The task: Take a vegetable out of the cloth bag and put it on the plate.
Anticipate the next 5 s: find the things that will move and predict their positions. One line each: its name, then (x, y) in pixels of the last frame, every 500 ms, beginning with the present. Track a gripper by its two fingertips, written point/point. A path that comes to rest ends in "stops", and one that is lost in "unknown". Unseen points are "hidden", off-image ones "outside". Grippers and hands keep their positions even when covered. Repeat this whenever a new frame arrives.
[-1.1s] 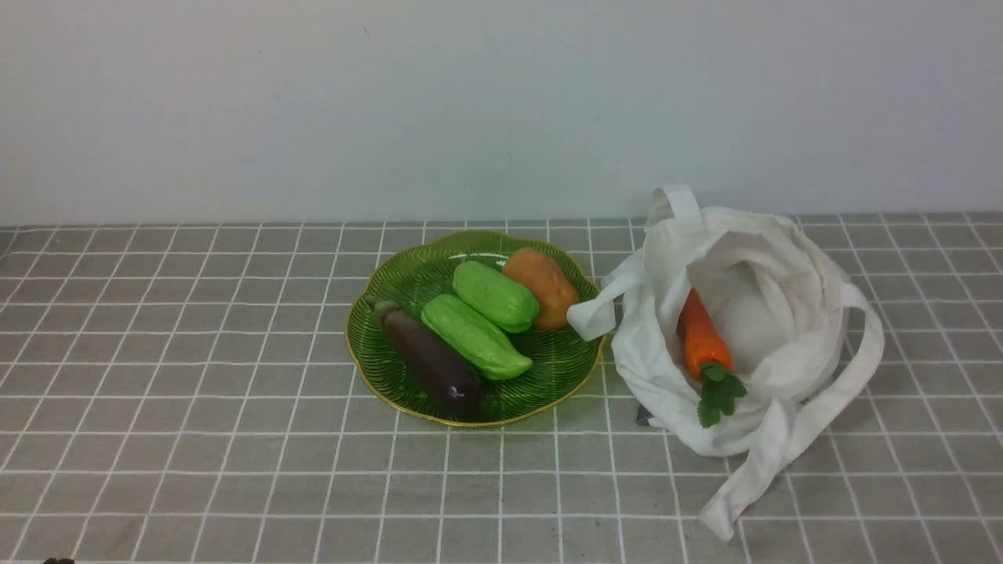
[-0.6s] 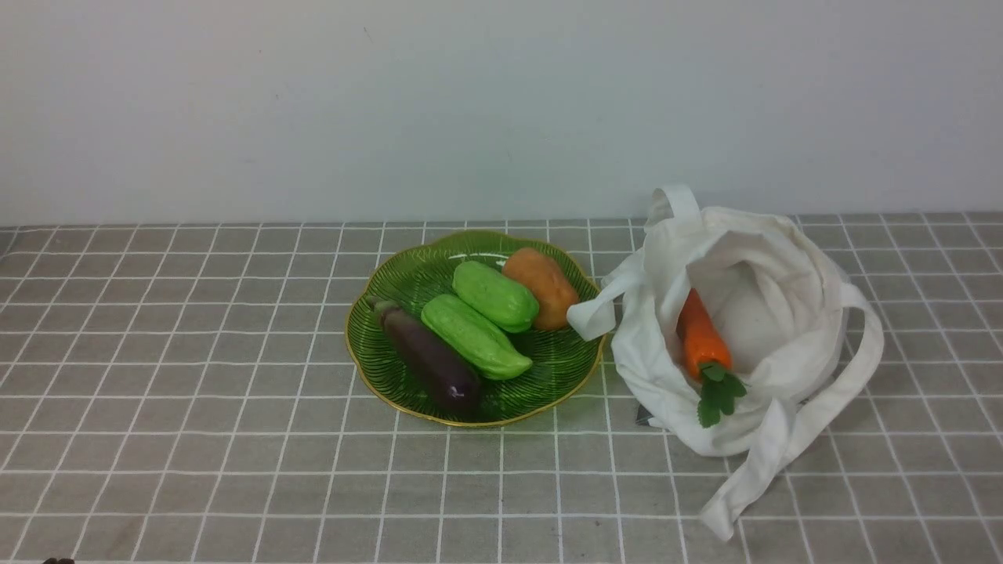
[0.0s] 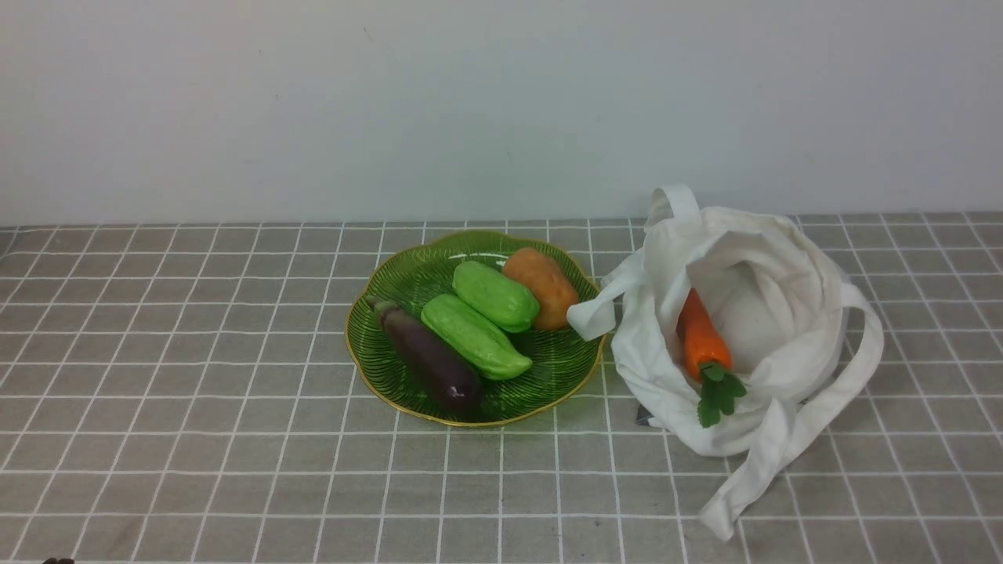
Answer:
orange carrot with green leaves: (708, 352) (708, 352) (708, 352) (708, 352) (708, 352) (708, 352) (712, 352) (722, 370) (733, 424) (555, 341) (501, 325)
robot's right gripper: outside outside outside outside outside (796, 362)/(823, 363) (687, 343)/(748, 339) (700, 363)/(734, 359) (744, 376)/(784, 371) (531, 367)/(569, 353) (478, 328)/(515, 311)

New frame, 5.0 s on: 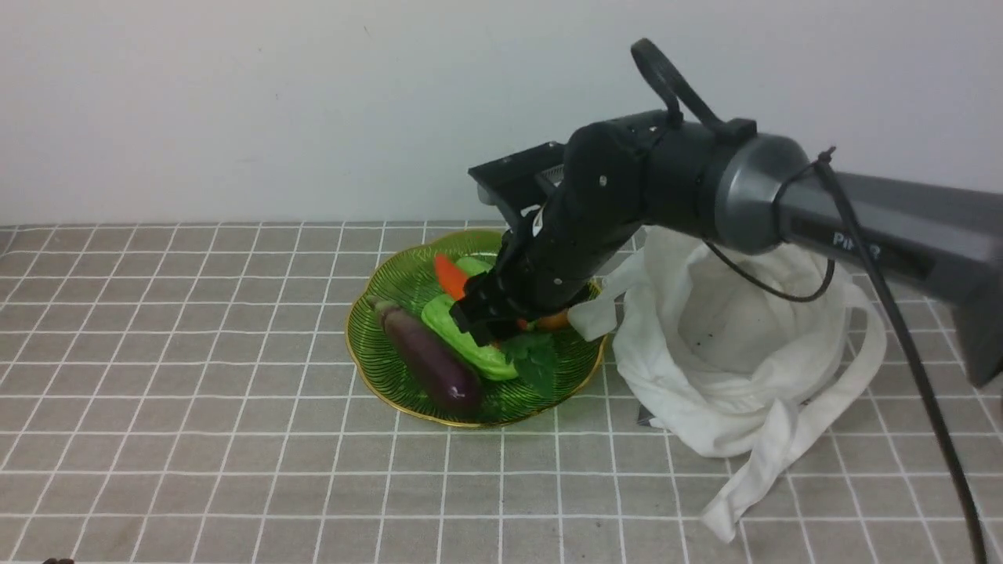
orange carrot with green leaves: (498, 324) (483, 363) stops
robot's right gripper: (477, 331)/(517, 312) (480, 245)/(539, 218) (788, 84)/(789, 84) outside outside outside outside outside stops

